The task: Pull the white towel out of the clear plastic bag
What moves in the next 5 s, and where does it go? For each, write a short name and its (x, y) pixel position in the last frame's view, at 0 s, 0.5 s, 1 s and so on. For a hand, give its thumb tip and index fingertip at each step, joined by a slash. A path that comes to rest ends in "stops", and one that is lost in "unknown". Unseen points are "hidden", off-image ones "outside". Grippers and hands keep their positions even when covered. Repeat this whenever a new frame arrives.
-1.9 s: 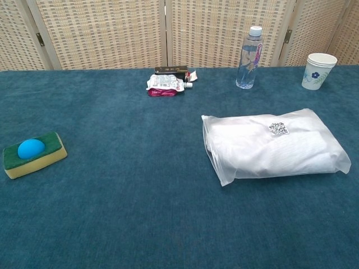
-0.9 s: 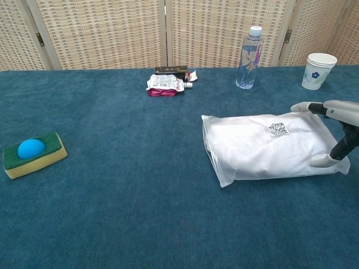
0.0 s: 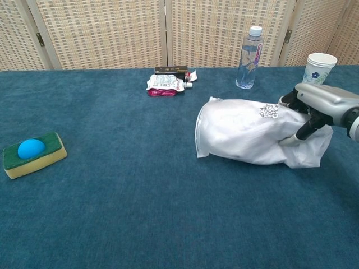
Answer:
white towel: (259, 131) (248, 78) (215, 44) (188, 35) (185, 31) (186, 26) (180, 24) (177, 27) (177, 32) (176, 45) (169, 63)
clear plastic bag: (263, 132) (255, 80) (223, 48) (195, 39) (191, 34) (192, 29) (186, 26) (184, 30) (187, 35) (213, 51) (232, 71)
left robot hand: outside (1, 77)/(6, 30) (43, 46)/(43, 12) (93, 25)/(89, 0) (114, 32)/(111, 0) (110, 40)/(110, 0) (110, 34)/(112, 0) (115, 26)/(117, 0) (119, 20)/(121, 0) (95, 35)/(96, 13) (89, 46)/(89, 23)
right robot hand: (280, 143)/(279, 111) (274, 97)/(282, 56) (251, 68)/(266, 17) (227, 60)/(245, 6) (224, 53)/(243, 2) (226, 45)/(246, 0) (221, 42)/(242, 0) (219, 47)/(240, 1) (222, 54)/(242, 3) (244, 66)/(257, 19) (263, 78)/(264, 28)

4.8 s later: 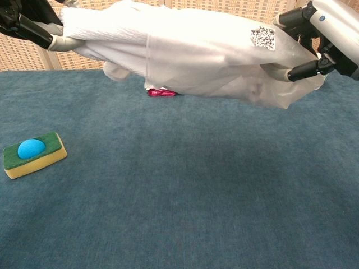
white towel: (172, 50) (165, 81) (138, 121) (136, 130) (135, 131) (135, 133) (137, 126) (128, 125) (128, 139) (125, 151) (126, 152)
clear plastic bag: (229, 58) (237, 92) (172, 141) (172, 145) (171, 146) (170, 147) (193, 140) (257, 126) (291, 115) (287, 125) (290, 130)
left robot hand: (85, 42)/(84, 20) (95, 53)/(96, 29) (94, 76)/(103, 51) (88, 92)/(95, 67) (85, 97)/(93, 71) (79, 100)/(87, 75) (69, 101)/(75, 78) (55, 97)/(60, 75) (53, 101)/(63, 62) (50, 108)/(66, 42) outside
right robot hand: (261, 67)/(270, 29) (265, 95)/(254, 26) (273, 105)/(262, 33) (267, 134)/(251, 96) (238, 149)/(226, 119) (226, 148)/(221, 127) (247, 141)/(243, 122) (313, 119)/(308, 101) (355, 108)/(340, 74) (352, 117)/(327, 57) outside

